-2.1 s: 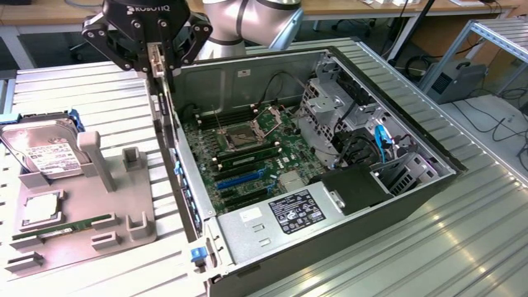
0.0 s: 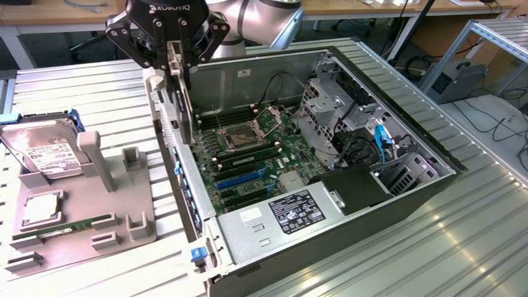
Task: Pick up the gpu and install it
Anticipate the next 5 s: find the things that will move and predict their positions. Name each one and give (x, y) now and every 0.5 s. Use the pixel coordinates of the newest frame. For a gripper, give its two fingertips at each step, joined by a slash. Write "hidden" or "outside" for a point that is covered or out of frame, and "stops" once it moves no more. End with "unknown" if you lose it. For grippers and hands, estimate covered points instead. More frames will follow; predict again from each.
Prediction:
graphics card: (182, 97) (184, 96) (187, 96) (190, 95) (193, 95) (195, 94) (198, 94) (200, 94) (201, 94) stops
gripper: (185, 88)/(173, 90) (188, 88)/(175, 89) (190, 87)/(178, 89) (193, 87)/(180, 88) (195, 87)/(183, 88) (198, 86)/(185, 88) (200, 86)/(188, 87) (201, 86)/(189, 87) stops

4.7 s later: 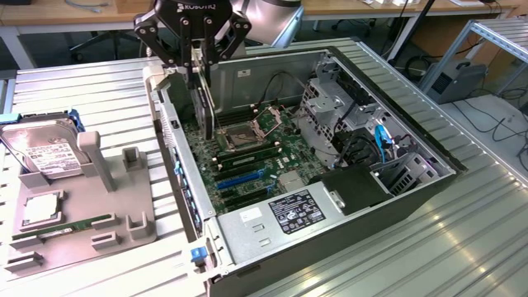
graphics card: (203, 93) (204, 93) (206, 93) (208, 93) (211, 93) (214, 92) (216, 92) (219, 92) (223, 92) (225, 91) (228, 91)
gripper: (204, 85)/(192, 86) (206, 85)/(194, 86) (207, 85)/(195, 86) (208, 84)/(196, 86) (211, 84)/(199, 85) (214, 84)/(202, 85) (217, 83)/(205, 84) (220, 83)/(209, 84) (223, 82)/(212, 83) (227, 82)/(215, 83) (229, 81)/(218, 83)

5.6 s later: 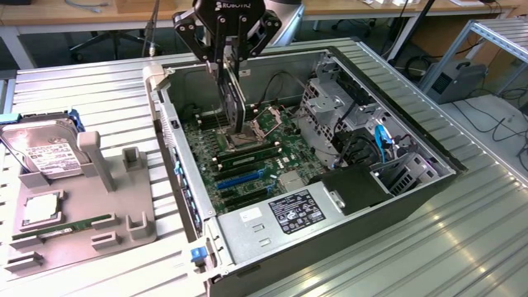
graphics card: (232, 90) (234, 90) (238, 89) (240, 89) (242, 88) (244, 88) (246, 88) (248, 88) (251, 87) (253, 87) (256, 87)
gripper: (232, 81)/(221, 82) (235, 80)/(224, 82) (238, 80)/(227, 81) (240, 79)/(229, 81) (242, 79)/(231, 80) (244, 79)/(233, 80) (246, 78)/(236, 80) (248, 78)/(237, 79) (251, 78)/(240, 79) (254, 77)/(244, 79) (256, 77)/(246, 78)

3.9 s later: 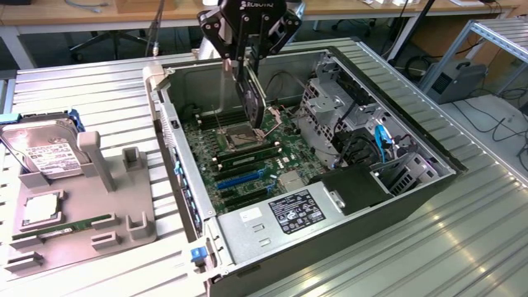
graphics card: (250, 87) (253, 87) (255, 87) (258, 87) (261, 86) (262, 86) (265, 86) (268, 85) (271, 85) (275, 85) (280, 85)
gripper: (250, 78)/(239, 79) (254, 77)/(243, 79) (256, 77)/(246, 78) (258, 77)/(247, 78) (260, 76)/(250, 78) (262, 76)/(251, 77) (264, 76)/(253, 77) (267, 75)/(256, 77) (271, 75)/(261, 77) (276, 75)/(266, 77) (280, 76)/(270, 77)

